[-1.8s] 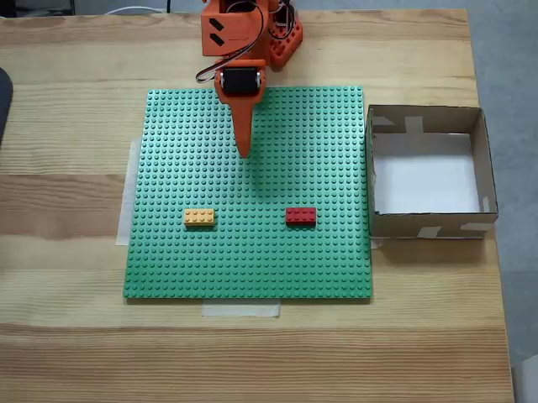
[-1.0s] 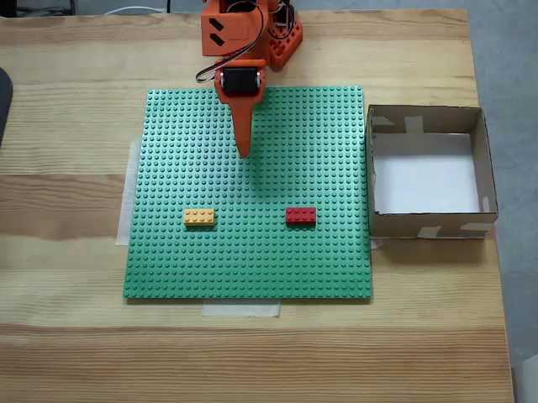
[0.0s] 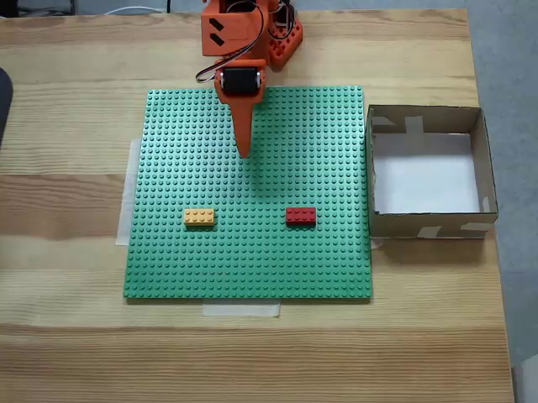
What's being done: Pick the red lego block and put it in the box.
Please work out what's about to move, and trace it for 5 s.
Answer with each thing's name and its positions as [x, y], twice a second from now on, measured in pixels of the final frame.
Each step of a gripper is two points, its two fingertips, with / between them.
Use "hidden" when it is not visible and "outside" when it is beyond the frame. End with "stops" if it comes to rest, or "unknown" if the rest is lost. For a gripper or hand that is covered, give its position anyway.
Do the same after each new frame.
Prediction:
orange robot gripper: [244, 156]/[244, 154] [245, 156]/[245, 154] [247, 156]/[247, 154] [249, 156]/[249, 154] [253, 143]/[253, 140] [256, 131]/[256, 128] [275, 151]/[274, 148] [289, 187]/[288, 183] [297, 207]/[293, 190] [299, 222]/[296, 198] [302, 234]/[298, 205]

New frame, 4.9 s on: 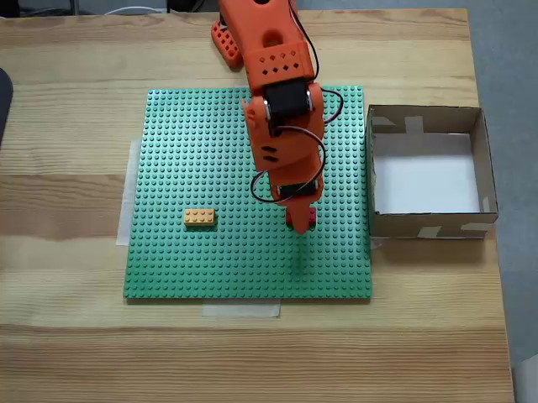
red lego block: [301, 217] [301, 217] [301, 217] [301, 216] [299, 205] [311, 169] [360, 132] [407, 144] [421, 169] [432, 176] [435, 192]
orange robot gripper: [301, 233]/[298, 204] [306, 234]/[301, 207] [308, 233]/[303, 208] [307, 229]/[303, 208] [303, 214]/[300, 199] [316, 177]/[311, 164] [367, 139]/[360, 128] [417, 150]/[407, 140] [431, 175]/[420, 164] [442, 181]/[430, 170] [460, 185]/[428, 163]

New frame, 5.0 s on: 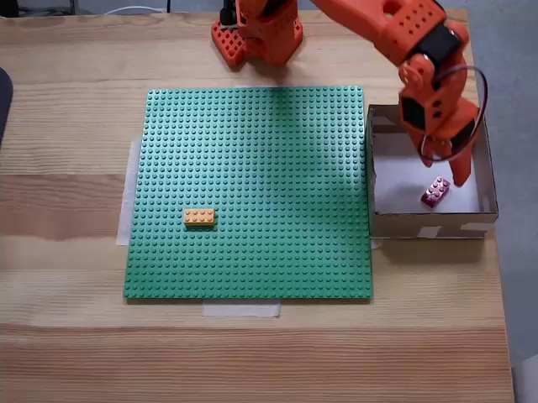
orange robot gripper: [460, 185]/[428, 163] [373, 164]/[356, 151] [287, 143]/[283, 138] [256, 135]/[256, 133] [250, 140]/[250, 138] [247, 147]/[247, 144] stops

